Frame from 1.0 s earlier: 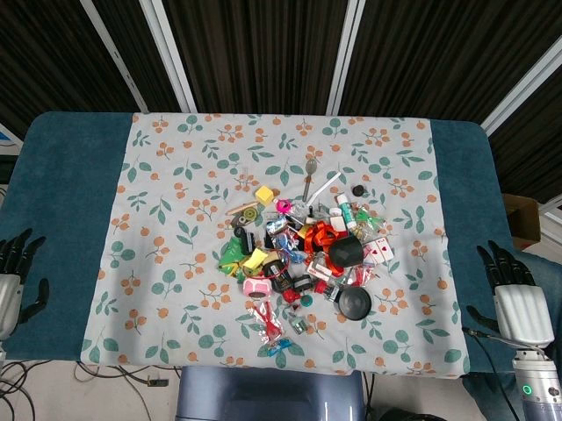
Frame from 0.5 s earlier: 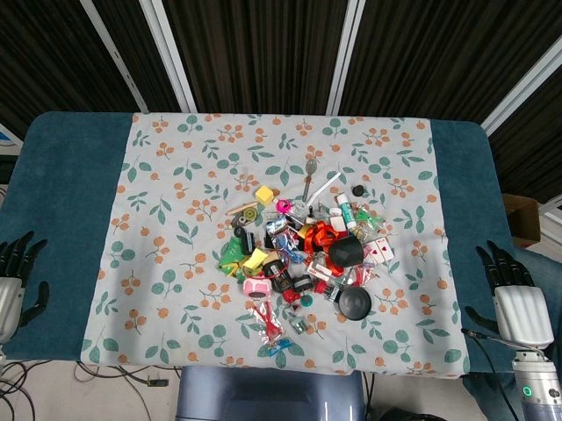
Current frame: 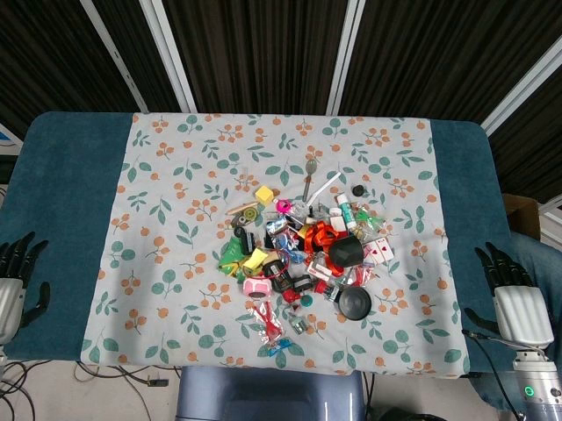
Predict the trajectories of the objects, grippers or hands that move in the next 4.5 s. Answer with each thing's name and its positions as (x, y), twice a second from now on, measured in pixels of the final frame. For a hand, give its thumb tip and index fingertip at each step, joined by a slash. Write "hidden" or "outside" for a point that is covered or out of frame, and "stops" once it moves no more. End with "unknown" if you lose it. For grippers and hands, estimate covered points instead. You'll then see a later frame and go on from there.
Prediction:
black round container: (346, 252) (346, 252) (346, 252) (346, 252) (346, 252) (346, 252) (344, 253) (340, 255) (344, 245) (361, 225)
left robot hand: (46, 283)/(47, 241) (44, 282)/(46, 240) (45, 285)/(46, 242) (40, 282)/(39, 239) (38, 282)/(37, 239) (36, 281)/(34, 238) (33, 281)/(31, 238) stops
right robot hand: (465, 309)/(476, 248) (461, 307)/(470, 246) (430, 308)/(423, 252) (384, 282)/(371, 230) (357, 272)/(342, 225) (352, 269)/(338, 229) (349, 269)/(338, 236) (344, 270)/(334, 239) (346, 261)/(342, 226) (367, 244)/(364, 203)

